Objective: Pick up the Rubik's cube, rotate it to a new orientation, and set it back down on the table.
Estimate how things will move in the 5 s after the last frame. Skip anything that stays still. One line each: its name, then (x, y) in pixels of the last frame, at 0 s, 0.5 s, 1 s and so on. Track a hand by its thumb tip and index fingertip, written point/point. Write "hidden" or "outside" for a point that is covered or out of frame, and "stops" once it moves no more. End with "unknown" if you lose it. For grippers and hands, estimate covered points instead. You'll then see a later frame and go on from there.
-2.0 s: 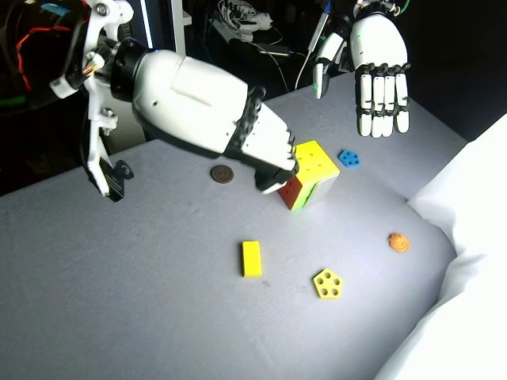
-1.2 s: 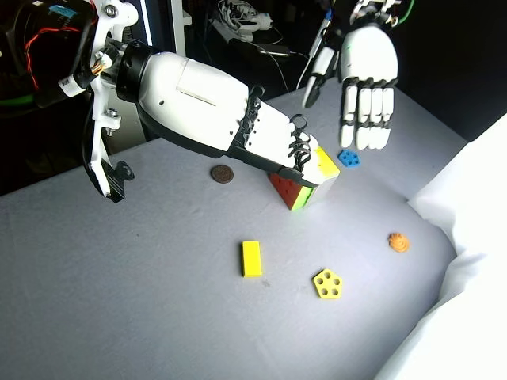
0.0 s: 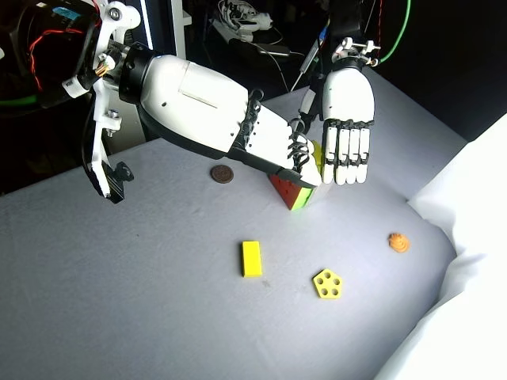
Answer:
Rubik's cube: (305, 175) (305, 175) (305, 175) (305, 175) (305, 175) (307, 173) (308, 171) (314, 166) (318, 160) stops
left robot hand: (240, 133)/(311, 147) (240, 133)/(311, 147) (241, 133)/(311, 147) (235, 142)/(304, 154) (230, 150)/(297, 160) (234, 149)/(302, 161) (238, 149)/(307, 162) (244, 143)/(316, 160) (260, 114)/(327, 131) (265, 103)/(326, 119) (259, 111)/(316, 129)
right robot hand: (299, 136)/(327, 181) (300, 140)/(329, 188) (296, 144)/(322, 195) (296, 146)/(324, 199) (295, 149)/(325, 203) (297, 146)/(326, 198) (300, 144)/(327, 193) (304, 136)/(334, 187) (307, 125)/(341, 179) (307, 122)/(344, 176) (305, 122)/(345, 176)

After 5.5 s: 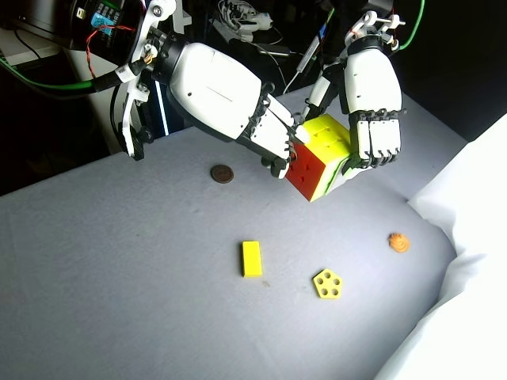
Rubik's cube: (320, 157) (322, 157) (324, 156) (327, 156) (332, 157) stops
left robot hand: (253, 120)/(307, 139) (253, 117)/(305, 131) (255, 123)/(303, 138) (253, 125)/(293, 139) (256, 128)/(299, 142) (258, 133)/(302, 144) (259, 135)/(301, 146) (259, 137)/(300, 147) (257, 152)/(299, 169) (239, 144)/(281, 164) (248, 142)/(289, 159)
right robot hand: (303, 121)/(346, 176) (306, 122)/(350, 176) (306, 124)/(351, 176) (308, 125)/(353, 176) (312, 128)/(360, 176) (314, 130)/(363, 176) stops

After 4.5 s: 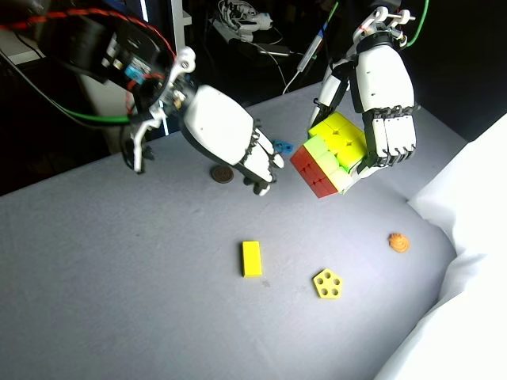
Rubik's cube: (331, 154) (334, 155) (337, 155) (338, 155) (340, 155) (343, 156) (344, 157) (338, 156) (330, 159) (322, 164) (313, 168)
left robot hand: (239, 144)/(281, 164) (248, 142)/(289, 159) (255, 142)/(295, 156) (259, 143)/(299, 155) (262, 144)/(301, 155) (265, 145)/(304, 157) (267, 148)/(307, 159) (265, 120)/(311, 137) (275, 102)/(337, 124) (278, 109)/(340, 132) (278, 122)/(337, 145)
right robot hand: (312, 127)/(361, 175) (315, 127)/(365, 175) (317, 127)/(368, 175) (318, 128)/(370, 175) (319, 129)/(372, 175) (321, 131)/(376, 174) (321, 131)/(377, 174) (318, 127)/(371, 174) (317, 127)/(360, 177) (311, 133)/(348, 182) (304, 140)/(335, 187)

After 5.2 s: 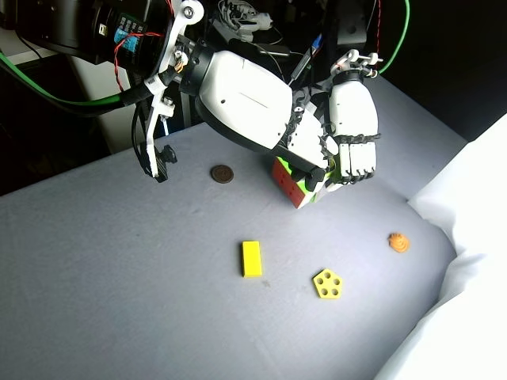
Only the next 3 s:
left robot hand: (278, 127)/(336, 150) (277, 128)/(334, 152) (276, 130)/(333, 153) (275, 133)/(332, 156) (274, 146)/(335, 169) (274, 160)/(337, 182) (273, 170)/(339, 192)
right robot hand: (301, 142)/(330, 189) (300, 144)/(328, 190) (298, 145)/(326, 191) (297, 144)/(327, 190) (297, 136)/(342, 184) (296, 128)/(358, 178) (296, 122)/(370, 173)

